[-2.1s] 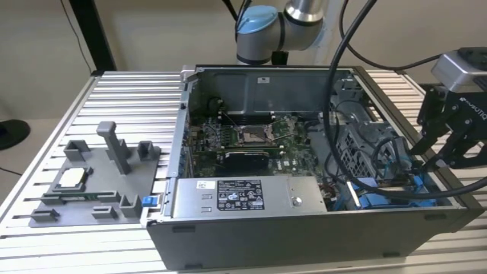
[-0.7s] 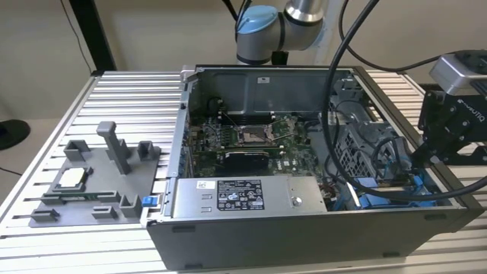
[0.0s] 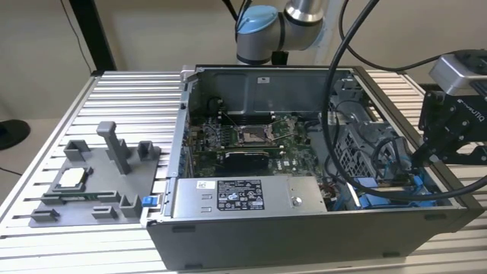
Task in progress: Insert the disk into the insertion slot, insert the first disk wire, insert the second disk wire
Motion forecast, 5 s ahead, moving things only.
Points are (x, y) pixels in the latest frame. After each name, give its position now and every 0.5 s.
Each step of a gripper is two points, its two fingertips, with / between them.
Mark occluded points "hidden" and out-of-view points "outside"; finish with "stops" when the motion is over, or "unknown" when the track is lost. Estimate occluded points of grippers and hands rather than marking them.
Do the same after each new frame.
black disk wire: (393, 154) (393, 154) (393, 153) (393, 151) (394, 148) (391, 145) (388, 143) (385, 141) (381, 141) (377, 141) (374, 141)
gripper: (412, 106)/(441, 141) (412, 106)/(441, 142) (412, 106)/(441, 142) (422, 125)/(422, 125) (425, 121)/(425, 121) (422, 120)/(422, 120) (420, 119)/(420, 119) (416, 118)/(416, 118) (411, 119)/(411, 119) (404, 121)/(404, 121) (401, 121)/(401, 121)

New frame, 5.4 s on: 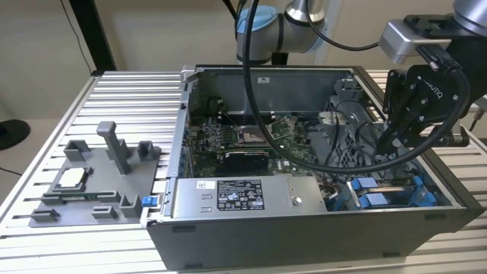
black disk wire: (371, 141) (371, 141) (371, 141) (373, 144) (374, 147) (376, 149) (377, 150) (377, 151) stops
gripper: (401, 121)/(401, 121) (401, 121)/(401, 121) (401, 122)/(401, 122) (401, 125)/(401, 125) (403, 127)/(403, 127) (408, 129)/(408, 129) (409, 129)/(409, 129) (409, 130)/(409, 130) (409, 130)/(409, 130) (407, 131)/(407, 131) (405, 134)/(405, 134)

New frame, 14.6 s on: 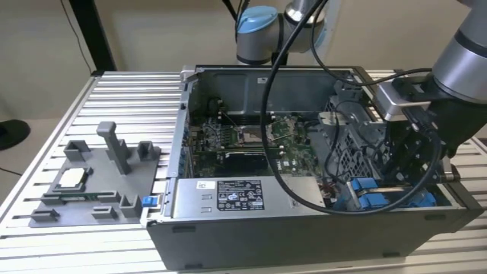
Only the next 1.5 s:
gripper: (391, 121)/(418, 157) (397, 114)/(426, 151) (404, 105)/(435, 143) (406, 102)/(438, 140)

